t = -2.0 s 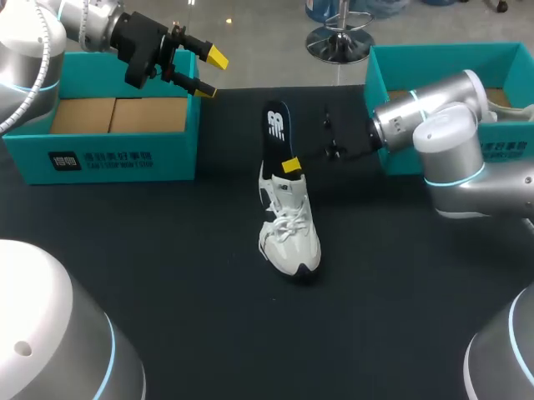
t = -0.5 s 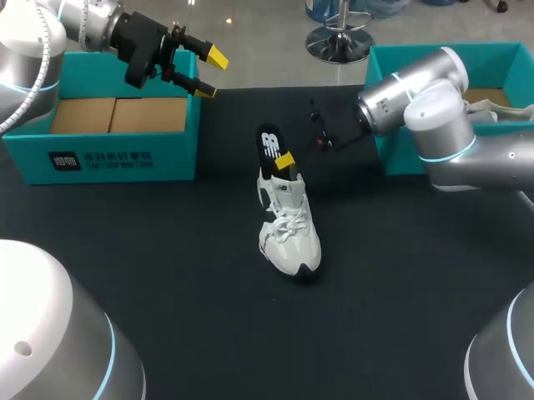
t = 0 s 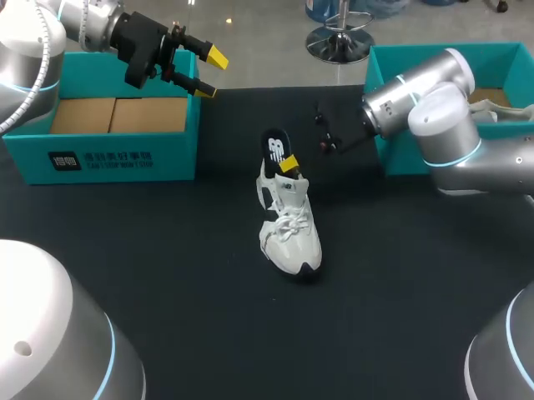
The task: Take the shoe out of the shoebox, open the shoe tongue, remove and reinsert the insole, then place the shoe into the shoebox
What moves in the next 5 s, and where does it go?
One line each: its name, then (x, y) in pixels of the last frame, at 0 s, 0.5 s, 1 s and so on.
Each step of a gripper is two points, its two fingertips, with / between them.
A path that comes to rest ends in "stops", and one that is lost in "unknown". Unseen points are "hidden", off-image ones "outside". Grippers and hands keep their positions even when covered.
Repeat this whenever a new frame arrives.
black insole: (282, 181) (281, 181) (281, 187) (283, 195) (284, 196) (284, 196) (284, 200) stops
robot's right gripper: (280, 169)/(282, 169) (278, 156)/(280, 154) (280, 166)/(280, 166) (282, 177)/(282, 177) (281, 168)/(284, 168) (281, 165)/(282, 165) (281, 175)/(281, 175) (279, 170)/(282, 171) (277, 162)/(284, 164) (281, 155)/(292, 158) (285, 144)/(292, 147)

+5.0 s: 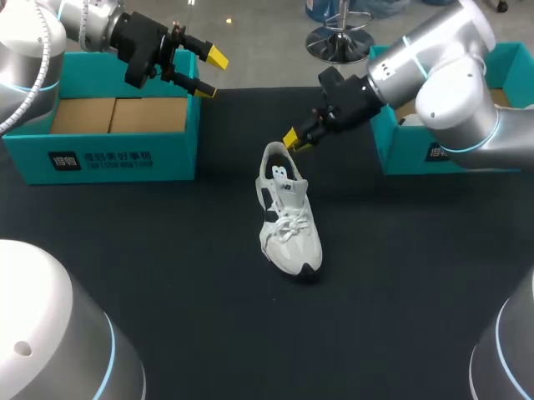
robot's right gripper: (285, 144)/(291, 147) (286, 139)/(286, 139) (287, 143)/(287, 143) (288, 145)/(288, 145) (287, 144)/(287, 144) (280, 168)/(280, 168) (283, 184)/(283, 184) (285, 200)/(285, 200) (284, 212)/(284, 212) (284, 202)/(284, 202) (285, 200)/(285, 200)

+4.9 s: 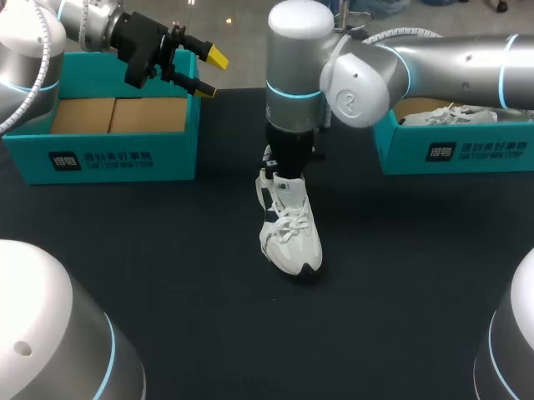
robot's right gripper: (286, 197)/(286, 197) (282, 193)/(282, 193) (284, 177)/(284, 177) (278, 189)/(278, 189) (284, 180)/(284, 180) (284, 178)/(284, 178) (279, 183)/(279, 183) (280, 179)/(280, 179) stops

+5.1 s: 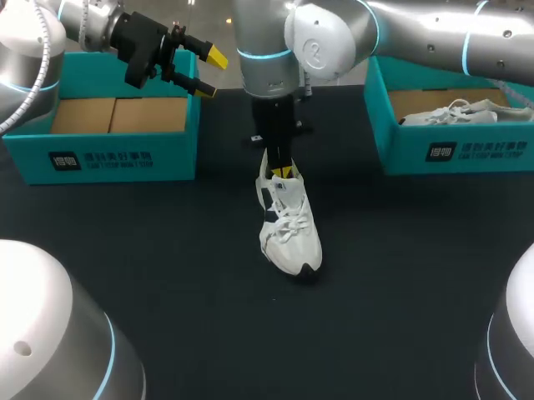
robot's right gripper: (281, 178)/(281, 178) (284, 184)/(284, 184) (274, 189)/(294, 185) (267, 189)/(307, 183) (269, 193)/(309, 185) (268, 206)/(310, 199) (278, 216)/(309, 210) (296, 204)/(297, 204) (297, 191)/(297, 191) (297, 183)/(297, 183) (288, 187)/(288, 187)

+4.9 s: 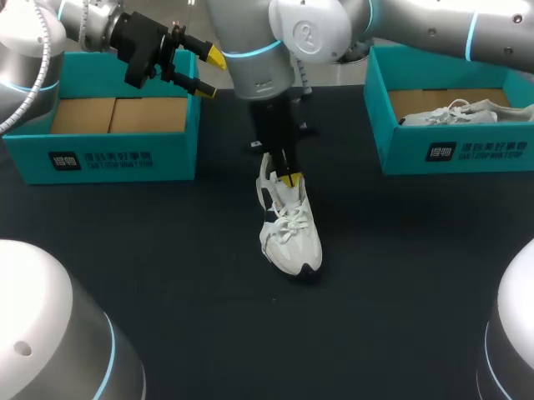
robot's right gripper: (292, 187)/(292, 187) (291, 183)/(291, 183) (290, 175)/(290, 175) (279, 164)/(279, 164) (282, 164)/(282, 164) (290, 150)/(290, 146) (281, 147)/(280, 133) (280, 153)/(276, 138) (281, 168)/(275, 147) (280, 168)/(275, 148) (277, 169)/(274, 155)

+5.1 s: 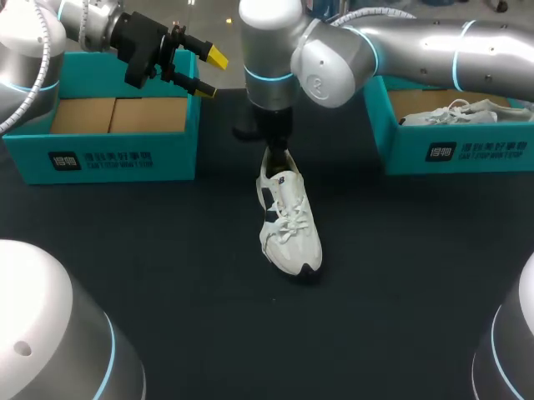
white sneaker: (288, 209) (288, 210) (290, 206) (297, 186) (308, 157) (316, 145) (319, 140) (328, 135) (365, 113) (396, 99) (395, 98)
robot's right gripper: (276, 169)/(274, 156) (277, 168)/(275, 158) (277, 165)/(276, 161) (289, 154)/(288, 150) (299, 120)/(299, 116) (305, 96)/(304, 91) (305, 93)/(305, 89) (308, 91)/(307, 86) (348, 70)/(347, 65) (375, 61)/(374, 57) (375, 61)/(374, 57)

